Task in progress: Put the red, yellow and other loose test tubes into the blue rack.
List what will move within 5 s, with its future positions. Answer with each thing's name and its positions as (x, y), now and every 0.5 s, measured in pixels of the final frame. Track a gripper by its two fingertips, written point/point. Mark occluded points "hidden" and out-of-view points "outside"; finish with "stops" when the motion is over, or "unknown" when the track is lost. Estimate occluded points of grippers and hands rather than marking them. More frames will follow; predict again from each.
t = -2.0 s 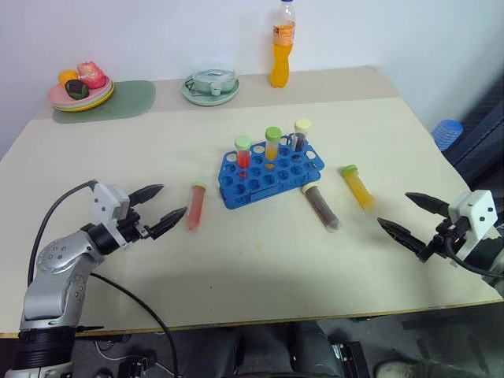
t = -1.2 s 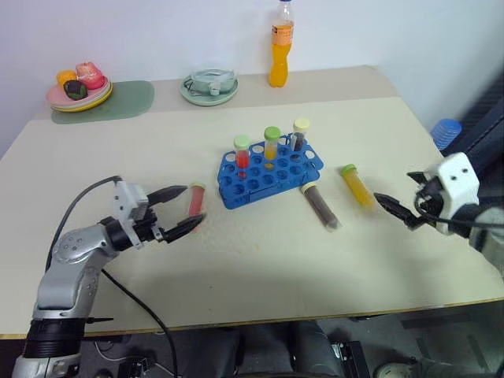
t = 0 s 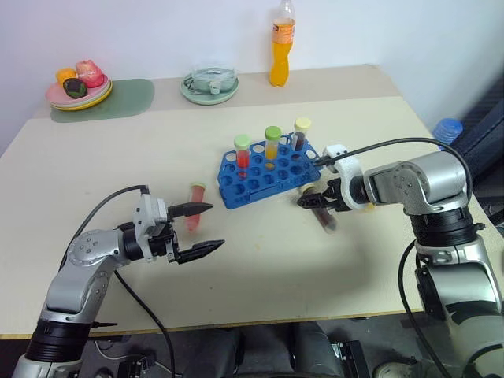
brown test tube with cream cap: (319, 207) (319, 205) (317, 193) (303, 140) (305, 139) (305, 141) (306, 146) (307, 155) (308, 155) (313, 155) (313, 155)
yellow test tube with green cap: (358, 187) (357, 187) (356, 187) hidden hidden (348, 183) (348, 183) hidden (354, 185) (358, 187) (358, 187)
left gripper: (213, 206)/(225, 241) (215, 208)/(227, 244) (217, 208)/(229, 244) (217, 203)/(230, 238) (217, 201)/(231, 236) (217, 201)/(231, 236) (218, 201)/(232, 236) (220, 200)/(234, 235) (226, 201)/(239, 236) (230, 199)/(242, 235) (232, 202)/(244, 237)
right gripper: (297, 202)/(318, 195) (301, 201)/(317, 194) (303, 188)/(316, 182) (293, 130)/(311, 126) (297, 128)/(315, 124) (296, 130)/(315, 128) (296, 136)/(318, 130) (293, 147)/(324, 132) (321, 167)/(350, 151) (339, 180)/(365, 172) (343, 183)/(365, 174)

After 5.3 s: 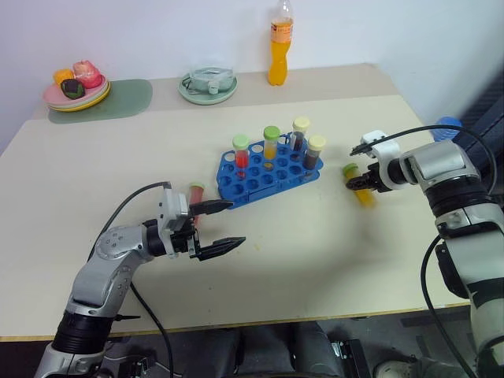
yellow test tube with green cap: (358, 187) (367, 197) (323, 176) (283, 155) (271, 151) (270, 150) (273, 154) (275, 162) (278, 166) (282, 166) (283, 166)
left gripper: (234, 203)/(246, 238) (232, 204)/(244, 238) (220, 184)/(234, 214) (205, 173)/(222, 199) (194, 175)/(214, 200) (193, 173)/(213, 196) (193, 171)/(213, 195) (192, 172)/(213, 195) (188, 168)/(212, 186) (176, 164)/(203, 169) (177, 170)/(200, 174)
right gripper: (346, 186)/(365, 176) (353, 198)/(367, 187) (310, 175)/(327, 166) (271, 150)/(290, 145) (259, 145)/(277, 141) (259, 144)/(277, 139) (262, 148)/(280, 144) (261, 156)/(286, 145) (270, 179)/(301, 161) (299, 203)/(327, 177) (307, 200)/(336, 171)

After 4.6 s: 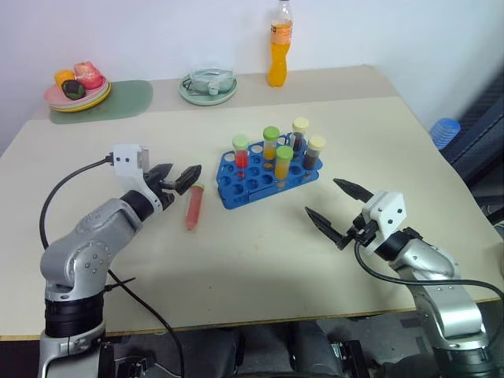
brown test tube with cream cap: (312, 155) (312, 155) (313, 156) (313, 156) (315, 156) (316, 157) (317, 157) (320, 157) stops
yellow test tube with green cap: (283, 166) (283, 166) (283, 166) (283, 166) (285, 166) (286, 166) (287, 166) (290, 167) stops
red test tube with light green cap: (194, 207) (194, 207) (194, 207) (194, 206) (191, 206) (188, 206) (191, 197) (227, 158) (258, 156) (267, 163) (267, 164)
blue test tube rack: (267, 172) (267, 172) (268, 172) (269, 172) (270, 172) (272, 172) (273, 172) (275, 172) (278, 172) stops
left gripper: (173, 164)/(201, 165) (178, 172)/(199, 176) (182, 184)/(203, 187) (187, 192)/(206, 194) (185, 193)/(201, 195) (182, 194)/(196, 197) (186, 187)/(199, 190) (222, 144)/(239, 150) (254, 143)/(271, 152) (262, 152)/(278, 162) (262, 154)/(278, 164)
right gripper: (305, 207)/(333, 180) (308, 198)/(336, 169) (310, 218)/(331, 182) (311, 236)/(326, 195) (312, 234)/(326, 193) (312, 232)/(327, 192) (319, 225)/(333, 186) (333, 226)/(350, 186) (354, 232)/(376, 194) (356, 234)/(382, 197) (355, 232)/(382, 196)

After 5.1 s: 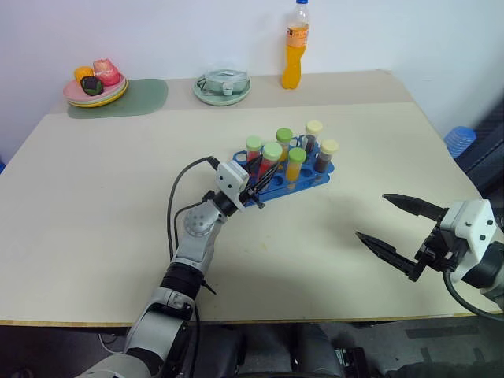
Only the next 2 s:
red test tube with light green cap: (267, 165) (265, 169) (265, 173) (264, 179) (263, 181)
left gripper: (262, 154)/(278, 164) (259, 161)/(277, 169) (259, 165)/(278, 172) (241, 161)/(263, 183) (221, 166)/(248, 191)
right gripper: (355, 232)/(382, 195) (353, 234)/(379, 198) (350, 232)/(376, 197) (343, 220)/(368, 189) (343, 213)/(369, 185)

